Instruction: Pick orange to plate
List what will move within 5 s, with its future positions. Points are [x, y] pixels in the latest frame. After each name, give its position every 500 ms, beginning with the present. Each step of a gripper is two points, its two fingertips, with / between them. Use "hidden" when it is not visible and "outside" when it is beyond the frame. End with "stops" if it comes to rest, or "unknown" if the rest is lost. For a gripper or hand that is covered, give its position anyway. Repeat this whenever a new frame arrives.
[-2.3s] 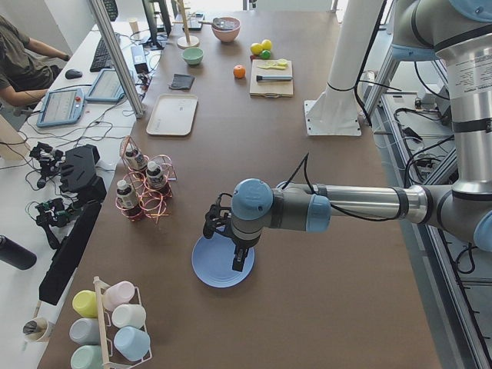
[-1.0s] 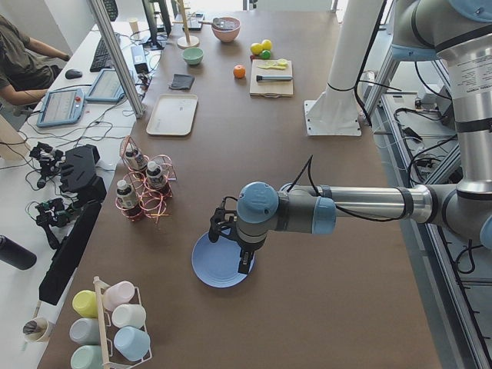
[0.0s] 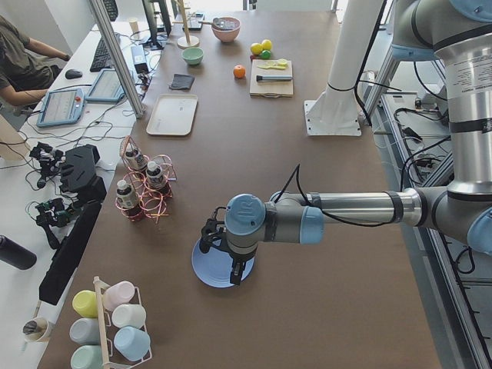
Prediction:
blue plate: [223, 259] [223, 258] [224, 257] [224, 257] [224, 257] [224, 253] [224, 248] [225, 193] [232, 150] [242, 131] [251, 114]
left gripper: [235, 284]/[236, 280] [226, 291]/[227, 286] [216, 298]/[218, 292] [209, 303]/[211, 296] [209, 301]/[211, 295] [208, 296]/[210, 290] [207, 288]/[209, 282] [217, 225]/[218, 220] [229, 175]/[230, 170] [240, 151]/[240, 146] [249, 129]/[249, 125]
right gripper: outside outside outside [248, 28]/[248, 26] [249, 29]/[249, 27] [248, 29]/[248, 27] [247, 29]/[246, 27] [241, 44]/[240, 41] [238, 56]/[237, 54] [239, 62]/[238, 60] [241, 68]/[239, 66]

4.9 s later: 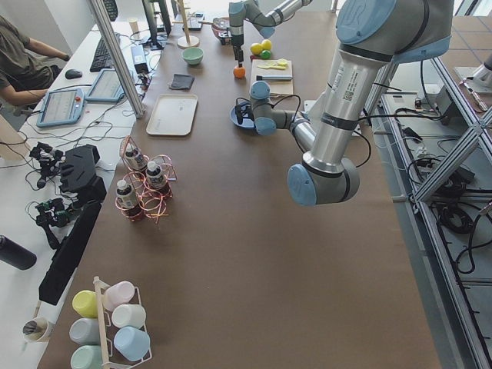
orange: [239, 72] [239, 72] [239, 72] [239, 72] [241, 76] [246, 88] [251, 99] [254, 106] stops
left gripper: [249, 129]/[249, 125] [251, 127]/[251, 124] [252, 126]/[252, 123] [252, 126]/[252, 123] [248, 130]/[248, 127] [240, 140]/[240, 137] [232, 150]/[233, 147] [225, 159]/[226, 155] [219, 166]/[220, 162] [213, 173]/[214, 169] [207, 218]/[210, 214]
right gripper: [241, 68]/[239, 65] [241, 71]/[239, 68] [240, 73]/[239, 70] [240, 74]/[239, 70] [242, 79]/[241, 75] [248, 90]/[246, 86] [253, 102]/[251, 97] [253, 102]/[251, 98] [245, 88]/[243, 84] [236, 73]/[236, 70] [241, 45]/[241, 43]

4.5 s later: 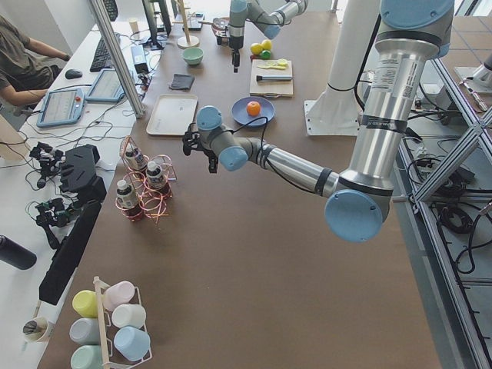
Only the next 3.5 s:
left gripper: [213, 173]/[214, 169] [207, 221]/[210, 216] [201, 266]/[207, 261] [210, 280]/[215, 275] [219, 295]/[222, 290] [224, 302]/[226, 297] [225, 305]/[226, 300] [226, 309]/[227, 303]
right gripper: [236, 72]/[235, 69] [241, 43]/[241, 41] [246, 17]/[246, 15] [247, 15]/[247, 14] stops

